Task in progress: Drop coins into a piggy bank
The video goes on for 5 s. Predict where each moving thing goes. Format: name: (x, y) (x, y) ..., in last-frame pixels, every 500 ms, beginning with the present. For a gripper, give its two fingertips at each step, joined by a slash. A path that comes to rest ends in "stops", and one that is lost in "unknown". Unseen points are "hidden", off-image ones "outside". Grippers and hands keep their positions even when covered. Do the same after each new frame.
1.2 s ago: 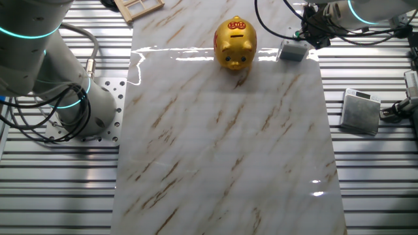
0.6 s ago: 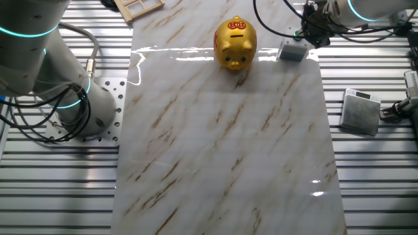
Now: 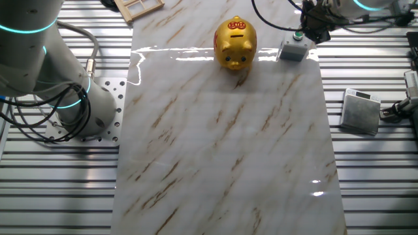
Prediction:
small coin: (297, 31) (293, 30) (290, 30) (287, 32) (287, 32) (287, 32) (284, 33) (269, 35) (255, 35) (249, 35) (242, 36)
gripper: (300, 32)/(300, 32) (296, 30)/(296, 30) (293, 32)/(293, 32) (290, 33)/(290, 33) (289, 33)/(290, 33) (289, 33)/(289, 33) (289, 33)/(289, 33) (272, 33)/(272, 33) (259, 34)/(260, 34) (252, 35)/(252, 35) (245, 35)/(245, 36)

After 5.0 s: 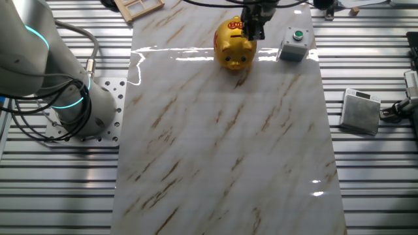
gripper: (244, 35)/(244, 36) (240, 35)/(240, 35) (238, 34)/(238, 35) (239, 33)/(239, 36) (239, 31)/(240, 37) (249, 35)/(249, 35) (264, 40)/(264, 40) (267, 43)/(267, 43) (268, 43)/(268, 43) (270, 56)/(270, 56) (276, 79)/(276, 79)

